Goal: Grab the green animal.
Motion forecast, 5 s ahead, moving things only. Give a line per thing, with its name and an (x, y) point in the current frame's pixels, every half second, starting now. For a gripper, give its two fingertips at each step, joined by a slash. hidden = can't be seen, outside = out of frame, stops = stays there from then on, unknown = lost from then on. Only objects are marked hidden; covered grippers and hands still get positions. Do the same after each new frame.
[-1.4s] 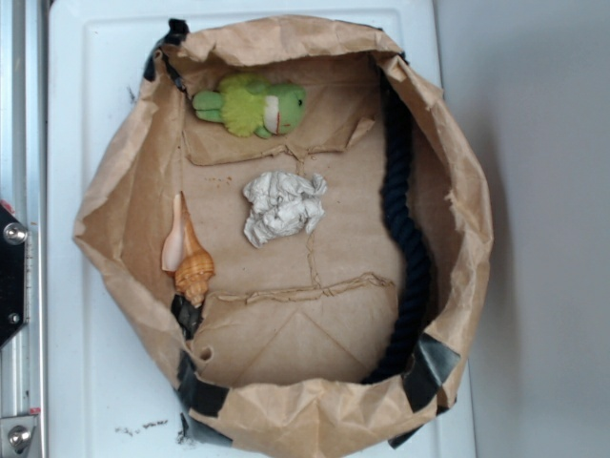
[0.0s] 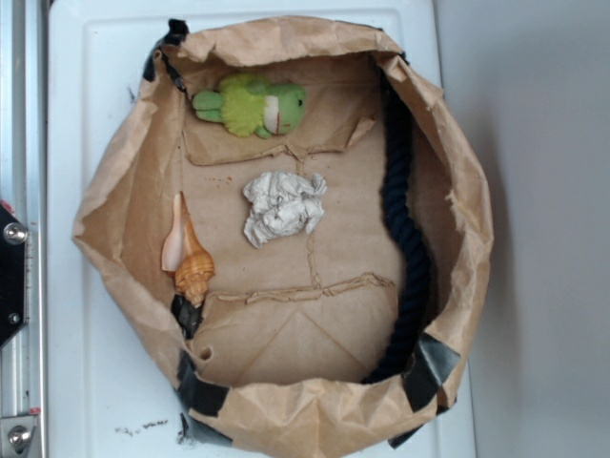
crumpled white paper ball: (283, 207) (283, 207) (283, 207) (283, 207) (283, 207) (283, 207) (283, 207) (283, 207) (283, 207) (283, 207) (306, 203)
black robot gripper: outside outside (181, 339)/(186, 191) (224, 312)/(249, 171) (240, 277)/(281, 143) (240, 277)/(281, 143) (234, 218)/(276, 91) (254, 203)/(288, 79) (243, 191)/(265, 67) (245, 178)/(258, 59) (267, 179)/(267, 62)

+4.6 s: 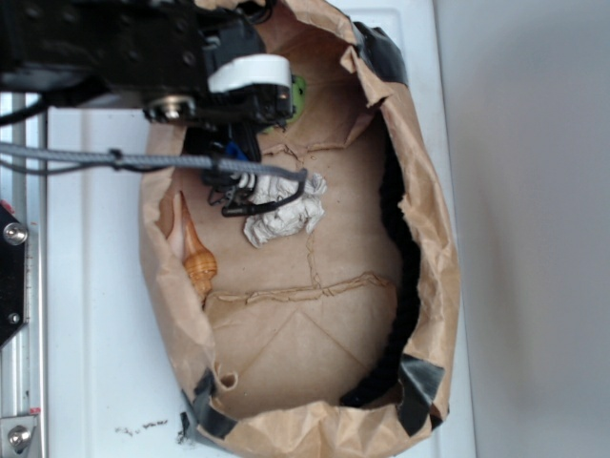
green plush frog: (250, 106) hidden (253, 101) (253, 101) hidden hidden hidden hidden hidden hidden (188, 109)
crumpled white paper ball: (283, 207) (308, 203) (315, 202) (315, 202) (315, 202) (315, 202) (314, 201) (317, 204) stops
black robot gripper: (248, 176)/(259, 57) (266, 179)/(267, 63) (261, 176)/(267, 69) (262, 175)/(268, 68) (264, 173)/(271, 64) (267, 171)/(274, 60) (285, 160)/(291, 50) (298, 156)/(301, 50) (299, 151)/(305, 61) (261, 178)/(272, 83) (222, 162)/(232, 73)

